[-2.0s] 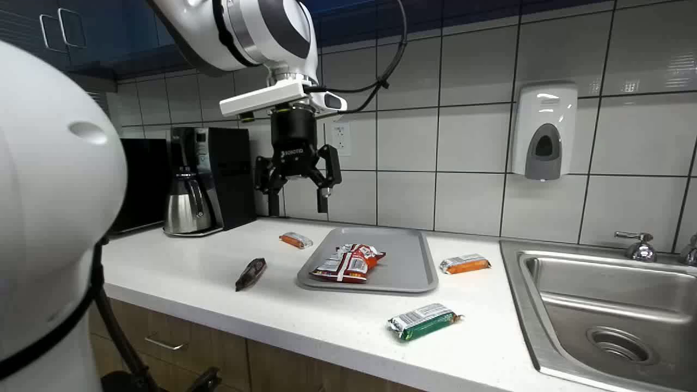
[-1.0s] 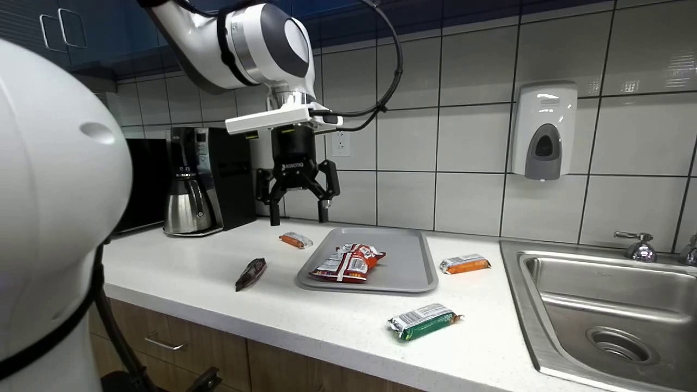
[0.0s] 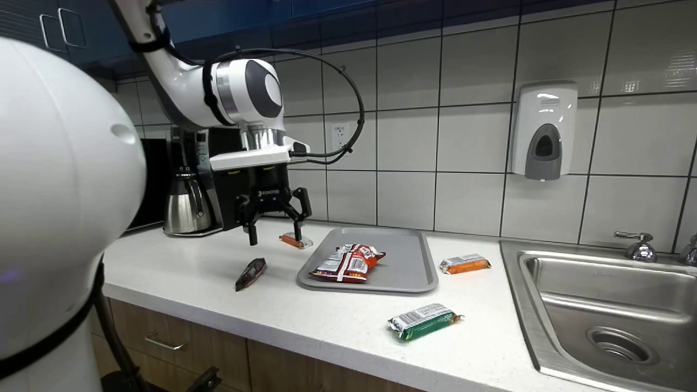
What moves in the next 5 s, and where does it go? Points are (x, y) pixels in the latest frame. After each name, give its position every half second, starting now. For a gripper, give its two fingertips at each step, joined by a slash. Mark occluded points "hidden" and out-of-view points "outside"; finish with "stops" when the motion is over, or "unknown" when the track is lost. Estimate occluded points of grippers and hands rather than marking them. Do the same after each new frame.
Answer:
dark brown snack bar: (251, 273) (251, 273) (251, 273) (251, 273) (251, 273) (250, 274) (249, 274) (254, 264) (271, 243) (301, 229) (323, 228)
gripper: (298, 240)/(256, 244) (282, 244)/(241, 249) (270, 253)/(231, 257) (268, 266)/(229, 271) (270, 269)/(231, 275) (269, 267)/(236, 272) (259, 272)/(247, 274) (260, 267)/(253, 268) (279, 244)/(272, 245) (310, 229)/(304, 230) (333, 229)/(327, 229)

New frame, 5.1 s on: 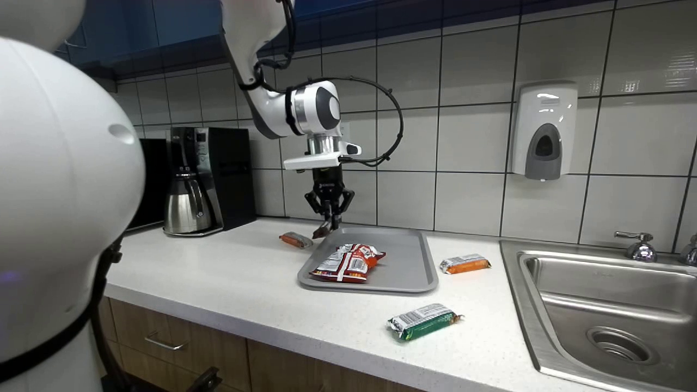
dark brown snack bar: (326, 228) (331, 235) (337, 242) (338, 248) stops
gripper: (335, 229)/(330, 229) (345, 235)/(340, 235) (346, 244)/(341, 243) (352, 244)/(336, 243) (356, 231)/(331, 230) (352, 221)/(326, 221) (352, 221)/(326, 221) (352, 223)/(326, 222) (346, 221)/(319, 221) (345, 221)/(317, 222) (336, 220)/(308, 222)

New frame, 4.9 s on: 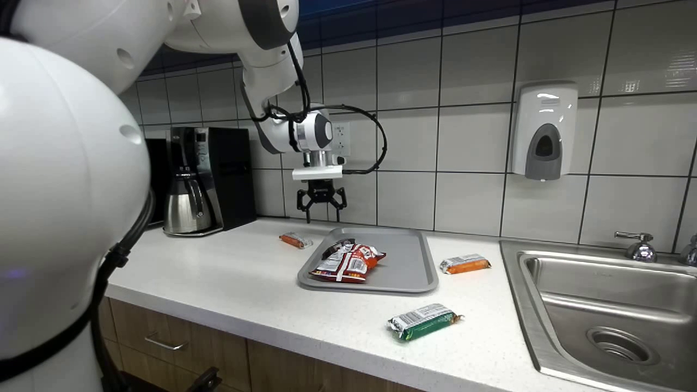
orange and white snack bar: (295, 240) (295, 240) (295, 240) (295, 240) (295, 240) (299, 238) (302, 236) (308, 233) (325, 226) (337, 224) (339, 228)
gripper: (338, 221)/(310, 223) (326, 219)/(299, 221) (317, 222)/(290, 225) (312, 229)/(286, 232) (313, 235)/(287, 239) (311, 237)/(290, 240) (307, 239)/(295, 241) (314, 233)/(302, 235) (334, 224)/(321, 226) (347, 222)/(334, 224) (348, 227)/(336, 228)

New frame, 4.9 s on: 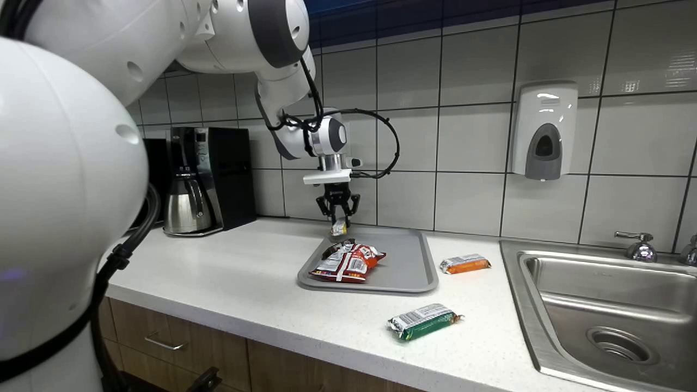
gripper: (348, 227)/(336, 227) (352, 229)/(340, 229) (359, 228)/(336, 228) (360, 225)/(336, 225) (357, 220)/(333, 220) (360, 220)/(335, 220) (384, 220)/(358, 220) (409, 223)/(382, 221) (429, 224)/(402, 220) (441, 225)/(414, 221) (442, 226)/(415, 222)

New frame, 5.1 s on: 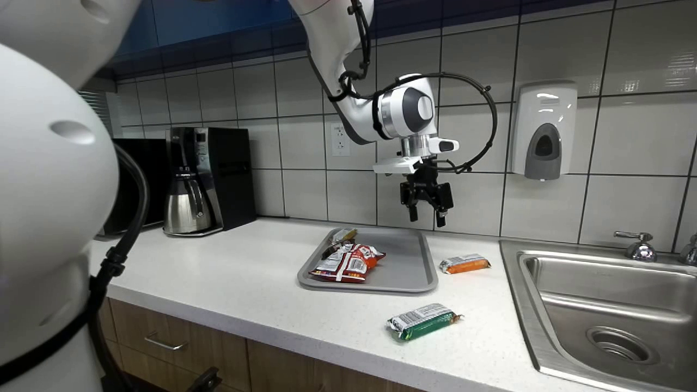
orange and white snack bar: (465, 264) (465, 264) (465, 264) (465, 264) (465, 264) (465, 264) (464, 263) (462, 262) (461, 252) (451, 241) (436, 232)
gripper: (442, 226)/(415, 222) (452, 227)/(425, 222) (473, 231)/(444, 226) (471, 250)/(445, 242) (473, 257)/(447, 248) (477, 264)/(452, 255) (474, 266)/(456, 259) (473, 265)/(461, 261) (474, 255)/(462, 251) (463, 243)/(451, 239) (444, 233)/(434, 229)

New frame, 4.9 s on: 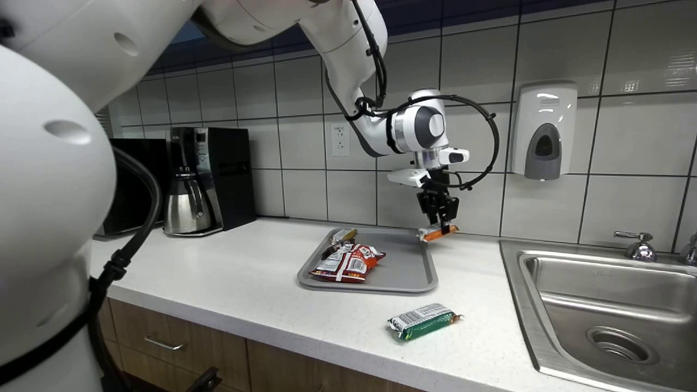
orange and white snack bar: (438, 232) (424, 232) (413, 235) (404, 239) stops
gripper: (446, 234)/(436, 230) (432, 233)/(421, 230) (420, 233)/(410, 230) (410, 237)/(400, 235) (412, 239)/(395, 234) (421, 228)/(400, 224) (436, 222)/(413, 217) (439, 227)/(415, 221) (431, 228)/(408, 223) (427, 229)/(403, 224) (427, 230)/(403, 225)

